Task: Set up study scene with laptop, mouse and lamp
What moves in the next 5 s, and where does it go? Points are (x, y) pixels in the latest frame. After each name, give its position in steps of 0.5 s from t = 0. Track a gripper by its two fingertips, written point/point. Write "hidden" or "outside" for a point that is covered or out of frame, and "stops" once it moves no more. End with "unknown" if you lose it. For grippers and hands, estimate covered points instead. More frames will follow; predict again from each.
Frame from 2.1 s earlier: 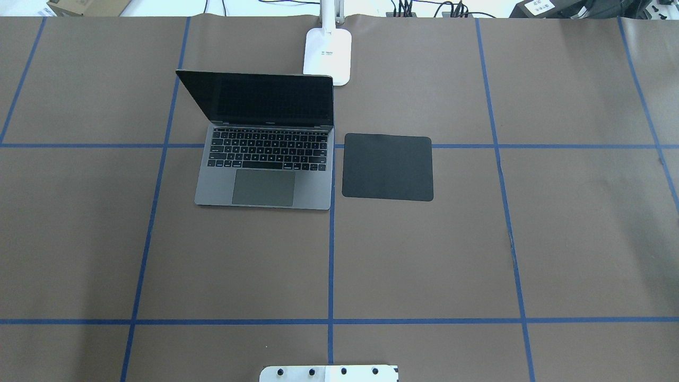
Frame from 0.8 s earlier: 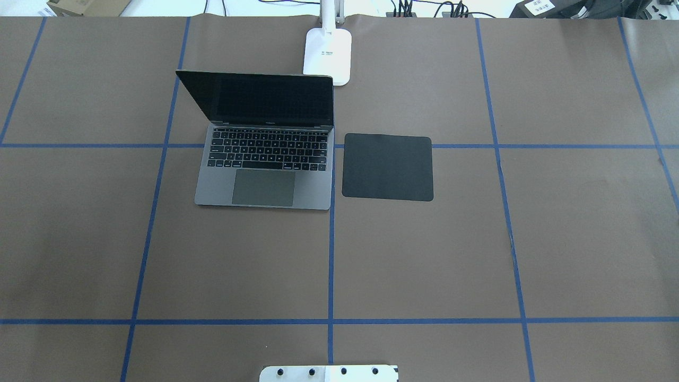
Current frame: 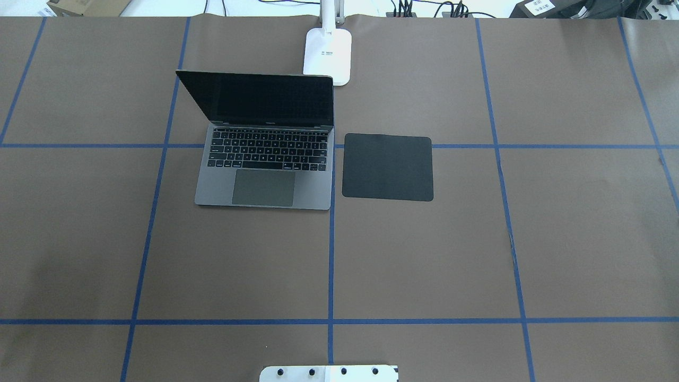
white computer mouse: hidden hidden hidden hidden hidden hidden hidden hidden hidden (30, 363) (101, 307)
robot's left gripper: outside outside outside outside outside outside outside outside outside (12, 381)/outside (92, 313)/(116, 314)

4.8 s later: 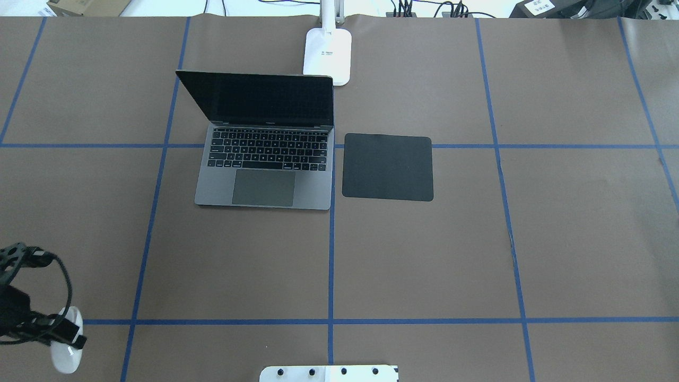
white computer mouse: (67, 340) (140, 270) (208, 223) (272, 184) (326, 152) (353, 149) (365, 156) (368, 160) (363, 160) stops
robot's left gripper: (56, 346)/(80, 348) (131, 275)/(155, 274) (201, 221)/(230, 218) (261, 180)/(291, 177) (315, 150)/(343, 146) (343, 147)/(368, 145) (351, 155)/(376, 154) (355, 160)/(379, 159) (351, 158)/(375, 158) (342, 156)/(378, 156) (342, 149)/(380, 150)

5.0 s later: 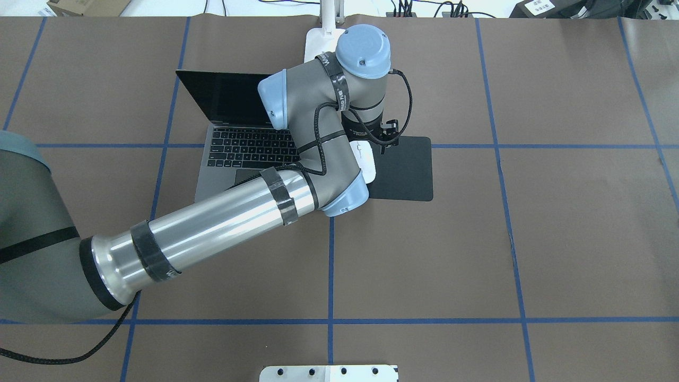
robot's left gripper: (340, 149)/(379, 150) (280, 137)/(320, 138) (163, 120)/(203, 129) (36, 105)/(75, 121) outside outside outside outside outside stops

